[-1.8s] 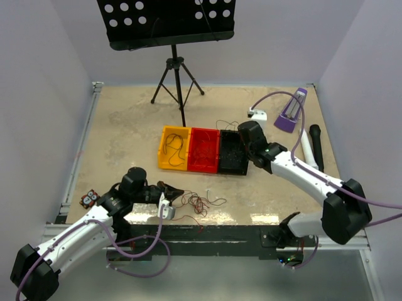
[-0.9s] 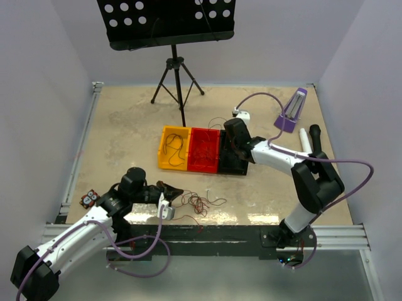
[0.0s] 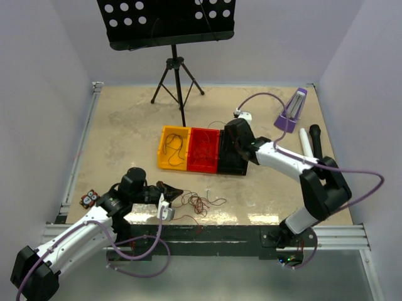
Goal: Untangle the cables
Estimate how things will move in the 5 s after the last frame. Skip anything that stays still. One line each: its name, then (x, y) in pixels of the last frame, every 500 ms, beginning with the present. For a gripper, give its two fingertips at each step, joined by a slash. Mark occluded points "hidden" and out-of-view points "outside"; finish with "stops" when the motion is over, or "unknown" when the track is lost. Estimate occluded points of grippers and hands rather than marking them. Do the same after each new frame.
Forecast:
thin black cable: (226, 138) (228, 141) (229, 145) (229, 145) (229, 144) (229, 143) (231, 143) (231, 146) (231, 148) stops
robot's right gripper: (224, 144)/(236, 145) (218, 125)/(230, 125) (207, 132)/(218, 132) (210, 139)/(220, 141) (209, 135)/(215, 136) (216, 126)/(216, 126) (231, 134)/(231, 134) (228, 147)/(228, 147) (225, 149)/(225, 149) (221, 143)/(234, 144) (227, 139)/(239, 139)

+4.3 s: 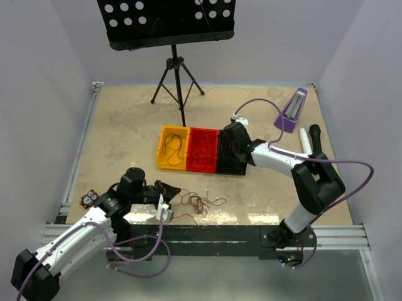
thin black cable: (232, 149) (233, 149) (234, 148) (237, 147) (239, 145) (243, 142) (237, 141) (233, 142) (232, 145) stops
thin red cable: (195, 207) (195, 207) (195, 207) (195, 207) (195, 207) (195, 207) (195, 207) (195, 207) (195, 207) (195, 204) (192, 198)
thin brown cable: (201, 201) (201, 201) (201, 201) (201, 201) (201, 201) (201, 201) (201, 201) (201, 201) (201, 201) (200, 201) (194, 195)
robot's left gripper: (180, 190)/(180, 191) (180, 191)/(180, 191) (180, 190)/(180, 190) (180, 190)/(180, 190) (180, 190)/(180, 190) (180, 190)/(180, 190) (180, 189)/(180, 189) (180, 189)/(180, 189) (180, 189)/(180, 189) (180, 189)/(180, 189) (184, 169)/(184, 169)
robot's right gripper: (223, 150)/(231, 151) (222, 133)/(237, 135) (234, 138)/(247, 139) (257, 145)/(268, 149) (254, 148)/(262, 152) (260, 147)/(260, 147) (250, 135)/(250, 135) (243, 141)/(243, 141) (236, 140)/(243, 142) (239, 131)/(245, 133) (217, 155)/(226, 152)

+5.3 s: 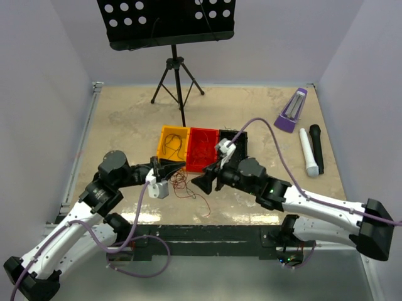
thin red cable: (187, 189) (187, 197) (180, 187) (161, 159) (147, 159) (170, 175) (174, 179) (175, 179) (189, 162) (193, 161) (192, 160)
thin brown cable: (182, 184) (185, 196) (202, 199) (171, 184) (146, 186) (176, 200) (187, 188) (177, 191) (188, 174) (191, 176) (190, 173)
robot's left gripper: (185, 164)/(185, 164) (185, 166)/(185, 166) (179, 150)/(179, 150) (148, 109)/(148, 109) (120, 90)/(121, 90) (165, 127)/(165, 127) (171, 136)/(171, 136) (165, 135)/(170, 146) (172, 148)/(180, 177) (184, 171)/(185, 199) (190, 162)/(193, 182)
robot's right gripper: (192, 179)/(202, 169) (175, 171)/(183, 162) (178, 187)/(183, 183) (182, 198)/(188, 193) (186, 202)/(193, 197) (182, 169)/(193, 157) (166, 170)/(177, 156) (167, 152)/(167, 152) (180, 129)/(180, 129) (182, 120)/(182, 120) (178, 123)/(178, 123)

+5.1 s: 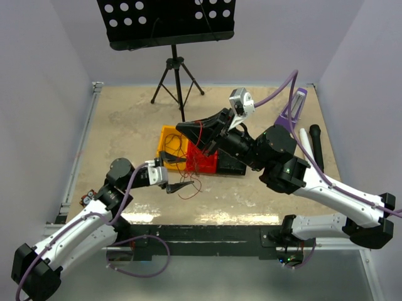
thin red cable: (192, 160) (197, 155) (212, 134) (256, 104) (238, 103) (206, 103) (204, 102) (203, 114) (201, 128) (199, 141) (199, 146)
thin brown cable: (190, 172) (193, 172) (186, 175) (189, 189) (184, 180) (173, 160) (171, 186) (172, 188) (174, 185) (175, 183) (175, 179)
robot's left gripper: (190, 160)/(193, 181) (191, 173)/(191, 173) (190, 183)/(190, 183) (185, 194)/(185, 194) (184, 170)/(184, 170) (173, 156)/(173, 156) (169, 185)/(169, 185) (168, 188)/(168, 188) (171, 184)/(171, 184) (171, 179)/(171, 180) (171, 177)/(171, 177)
robot's right gripper: (178, 124)/(178, 124) (180, 119)/(180, 119) (212, 69)/(212, 69) (252, 33)/(252, 33) (230, 42)/(230, 42) (203, 61)/(203, 61) (201, 60)/(201, 60) (198, 68)/(198, 68) (193, 90)/(193, 90) (194, 117)/(194, 117) (199, 133)/(199, 133)

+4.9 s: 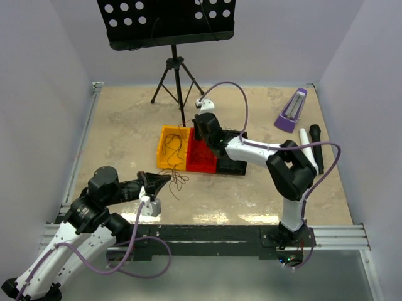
thin brown cable: (175, 180) (175, 175) (173, 173) stops
robot's left gripper: (171, 177)/(171, 177) (171, 173)/(171, 173) (170, 171)/(170, 171) stops
robot's right gripper: (196, 128)/(196, 128) (201, 139)/(201, 139) (197, 144)/(197, 144) (192, 140)/(201, 141) (190, 129)/(200, 129) (183, 128)/(192, 126) (191, 128)/(193, 127) (192, 130)/(196, 129) (193, 129)/(197, 128) (193, 134)/(197, 132) (195, 132)/(200, 131)

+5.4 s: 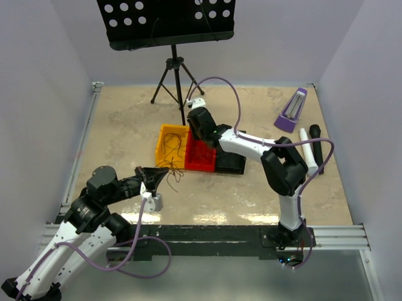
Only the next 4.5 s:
thin brown cable: (172, 171) (172, 170) (168, 144) (158, 140) (140, 141) (130, 139) (125, 137) stops
robot's left gripper: (168, 169)/(168, 169) (169, 169)/(169, 169) (163, 147)/(164, 147) (153, 139)/(153, 139) (138, 143)/(138, 143) (125, 140)/(125, 140) (123, 139)/(123, 139) (122, 138)/(122, 138) stops
robot's right gripper: (195, 130)/(200, 129) (196, 130)/(196, 130) (204, 134)/(204, 134) (186, 140)/(195, 136) (171, 143)/(180, 136) (180, 142)/(183, 138) (181, 144)/(182, 141) (183, 144)/(183, 144) (185, 129)/(188, 127) (179, 143)/(184, 136)

